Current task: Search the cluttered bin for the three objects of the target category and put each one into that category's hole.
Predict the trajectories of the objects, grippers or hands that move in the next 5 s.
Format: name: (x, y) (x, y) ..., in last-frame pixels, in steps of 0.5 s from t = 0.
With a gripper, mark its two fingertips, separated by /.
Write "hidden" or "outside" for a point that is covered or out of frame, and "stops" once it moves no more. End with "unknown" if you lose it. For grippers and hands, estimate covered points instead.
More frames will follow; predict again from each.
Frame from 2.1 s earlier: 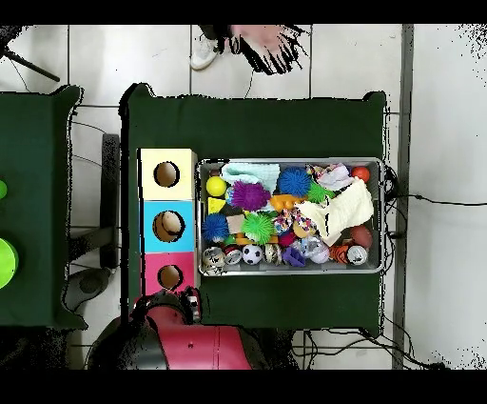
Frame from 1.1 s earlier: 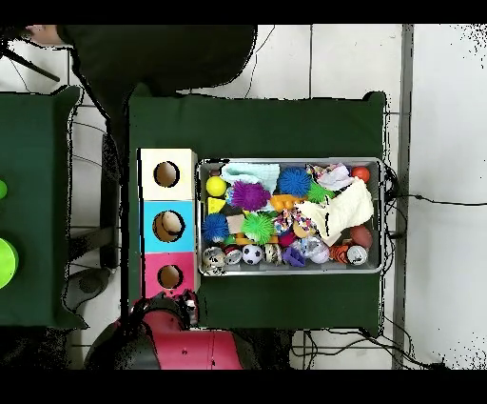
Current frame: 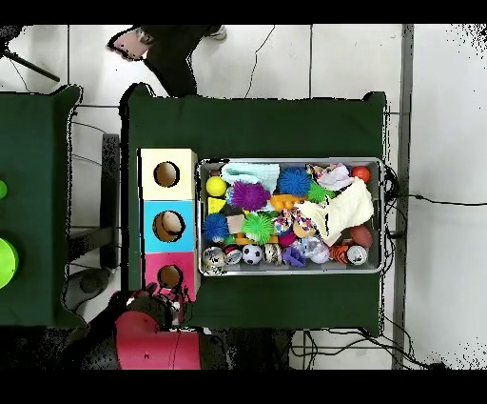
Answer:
crumpled clear plastic bottle: hidden hidden hidden hidden hidden (333, 92) (265, 171) (273, 165) stops
gripper: (163, 283)/(181, 284) (171, 271)/(189, 275) (176, 272)/(193, 277) (180, 277)/(198, 282) (178, 283)/(195, 289) (179, 290)/(196, 295) (179, 290)/(196, 295) (178, 283)/(195, 289) (178, 282)/(195, 288) (177, 290)/(193, 296) (176, 293)/(193, 299)

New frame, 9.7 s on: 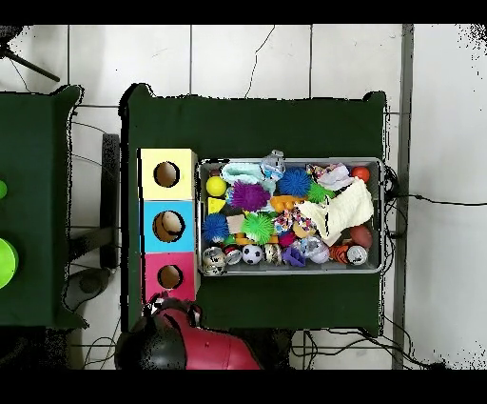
gripper: (172, 293)/(188, 299) (159, 317)/(174, 321) (150, 350)/(167, 350) (146, 334)/(164, 333) (143, 311)/(161, 309) (141, 306)/(159, 304) (139, 313)/(158, 310) (154, 297)/(173, 294) (170, 281)/(188, 278) (179, 274)/(197, 271) (179, 270)/(196, 267)

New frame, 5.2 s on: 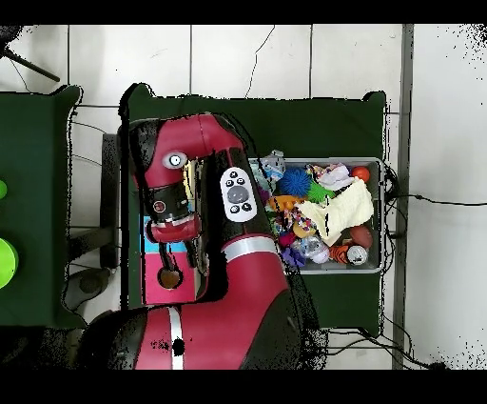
gripper: (179, 267)/(196, 264) (175, 259)/(193, 256) (154, 264)/(174, 261) (122, 289)/(148, 284) (120, 291)/(147, 287) (124, 289)/(150, 285) (125, 289)/(151, 284) (127, 288)/(152, 284) (127, 288)/(153, 283) (128, 288)/(153, 284) (134, 290)/(157, 286)

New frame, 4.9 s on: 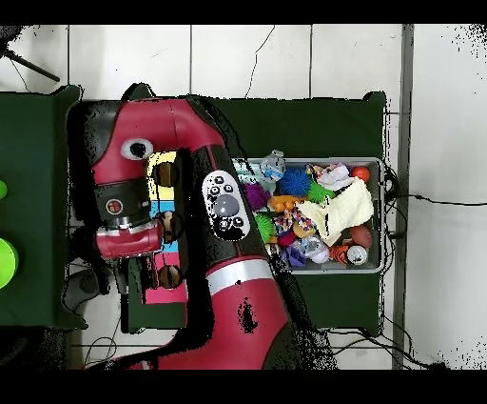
gripper: (133, 290)/(156, 286) (156, 288)/(177, 285) (190, 286)/(210, 285) (214, 281)/(233, 281) (217, 291)/(235, 292) (211, 309)/(229, 309) (210, 316)/(228, 316) (214, 317)/(233, 316) (216, 314)/(234, 315) (211, 312)/(229, 312) (209, 314)/(227, 313)

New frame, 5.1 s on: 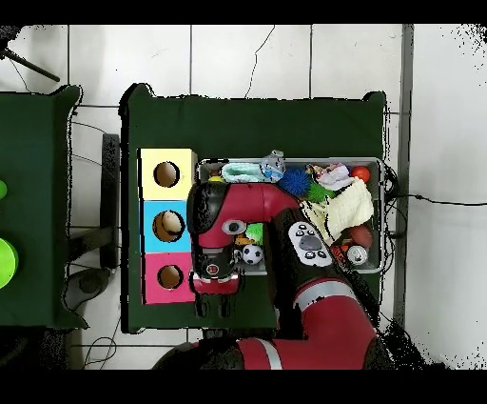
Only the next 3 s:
gripper: (209, 314)/(227, 313) (212, 313)/(230, 313) (216, 307)/(233, 307) stops

